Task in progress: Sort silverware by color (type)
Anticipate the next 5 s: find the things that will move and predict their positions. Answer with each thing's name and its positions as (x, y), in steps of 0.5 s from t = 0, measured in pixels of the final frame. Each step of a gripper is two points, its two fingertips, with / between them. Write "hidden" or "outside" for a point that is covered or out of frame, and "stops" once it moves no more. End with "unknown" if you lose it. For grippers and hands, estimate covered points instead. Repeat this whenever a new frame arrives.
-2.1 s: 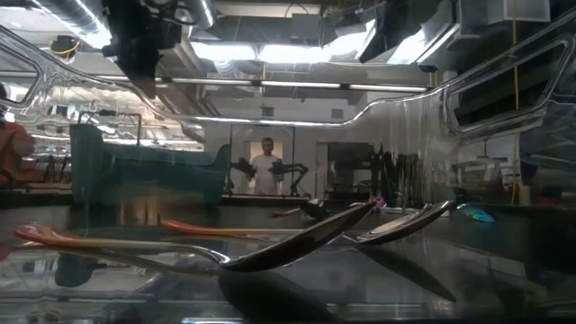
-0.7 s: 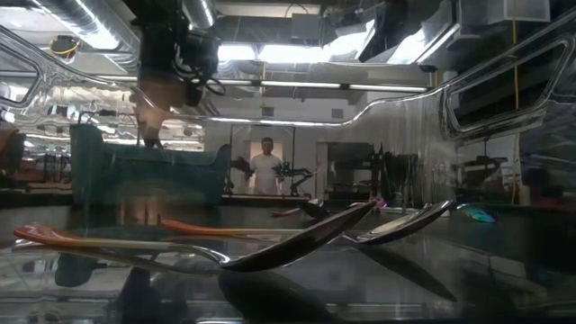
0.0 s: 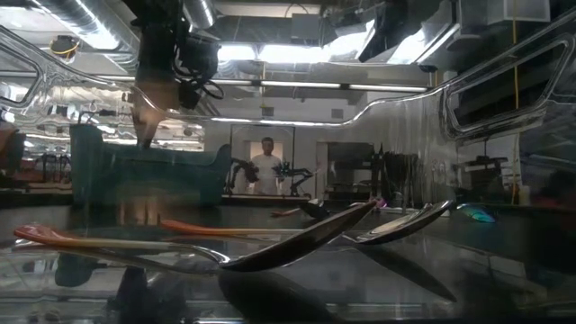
robot's left gripper: (145, 144)/(146, 145) (147, 144)/(149, 146) (147, 141)/(148, 142) (158, 126)/(159, 127) (174, 123)/(175, 123) stops
robot's right gripper: (364, 57)/(361, 60) (374, 65)/(371, 68) (393, 76)/(389, 79) (391, 75)/(387, 78) (368, 90)/(376, 93) (367, 140)/(378, 142) (370, 179)/(381, 180) (372, 200)/(383, 201) (371, 205)/(383, 206) (376, 211)/(387, 211) (379, 211)/(384, 211)

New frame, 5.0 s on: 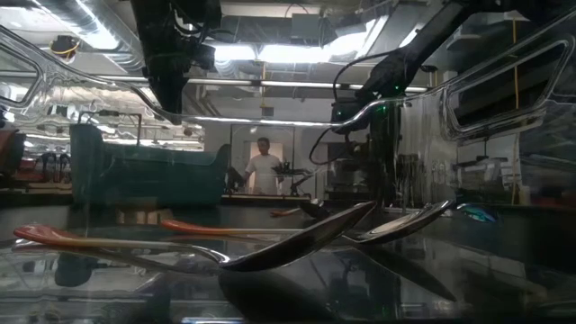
iridescent purple spoon: (382, 205) (383, 205) (385, 196) (386, 187) (392, 165) (399, 133) (414, 102) (452, 79) hidden hidden hidden
robot's right gripper: (379, 211)/(384, 211) (379, 211)/(379, 211) (380, 201)/(380, 201) (381, 187)/(381, 187) (385, 160)/(385, 160) (391, 123)/(391, 123) (424, 84)/(424, 84) (513, 40)/(513, 40) outside outside outside

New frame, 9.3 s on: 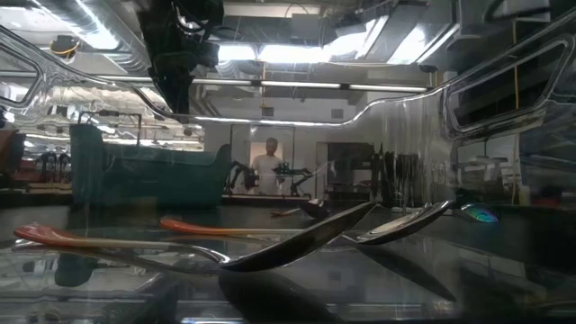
robot's left gripper: (186, 120)/(186, 120) (187, 120)/(188, 120) (193, 118)/(194, 118) (246, 90)/(248, 88) (287, 56)/(291, 51) (305, 124)/(313, 122) (304, 175)/(312, 176) (300, 202)/(309, 204) (298, 206)/(307, 207) stops
robot's right gripper: outside outside (551, 34)/(566, 38) (472, 63)/(478, 66) (452, 79)/(457, 79) (453, 80)/(455, 80) (437, 76)/(439, 77) (437, 76)/(439, 77) (437, 76)/(439, 77) (435, 76)/(435, 77) (438, 83)/(438, 82)

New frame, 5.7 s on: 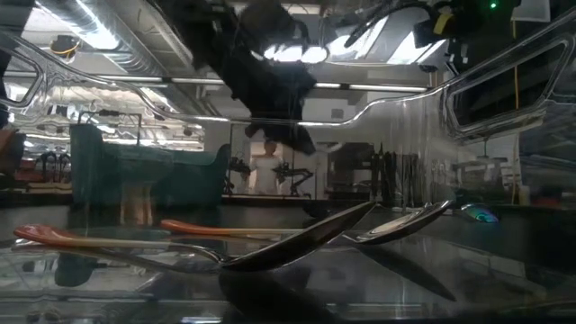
orange-handled spoon: (293, 151) (268, 76) (225, 19) hidden hidden (245, 146) (239, 224) (239, 229) stops
robot's left gripper: (311, 150)/(311, 150) (284, 73)/(285, 73) (262, 4)/(262, 2) outside (249, 35)/(248, 33) (225, 153)/(223, 152) (229, 198)/(222, 197) (238, 198)/(224, 198) (242, 153)/(228, 148) (247, 75)/(233, 64) (243, 26)/(233, 17)
robot's right gripper: (460, 117)/(458, 114) (450, 117)/(448, 116) (442, 115)/(441, 114) (422, 109)/(422, 110) (420, 108)/(419, 109) (419, 108)/(419, 109) (419, 108)/(419, 109) (419, 108)/(419, 109) (405, 101)/(405, 103) (390, 94)/(393, 97) (374, 98)/(381, 102)

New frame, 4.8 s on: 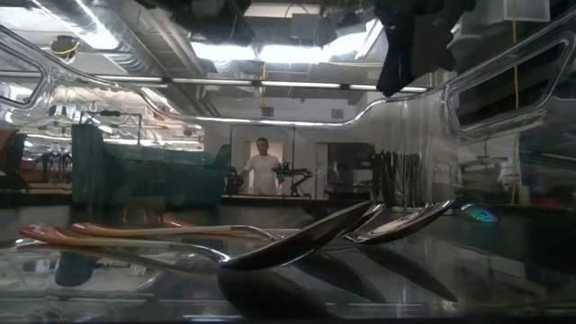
robot's left gripper: (244, 42)/(231, 32) (238, 25)/(231, 18) (245, 58)/(241, 54) (257, 74)/(256, 71) stops
robot's right gripper: (379, 93)/(385, 97) (348, 105)/(355, 109) (335, 134)/(344, 139) (334, 159)/(344, 164) (327, 189)/(339, 193) (326, 186)/(338, 191) (331, 194)/(343, 199) (334, 210)/(346, 214) (335, 209)/(347, 213) (330, 209)/(341, 213) (327, 208)/(339, 213)

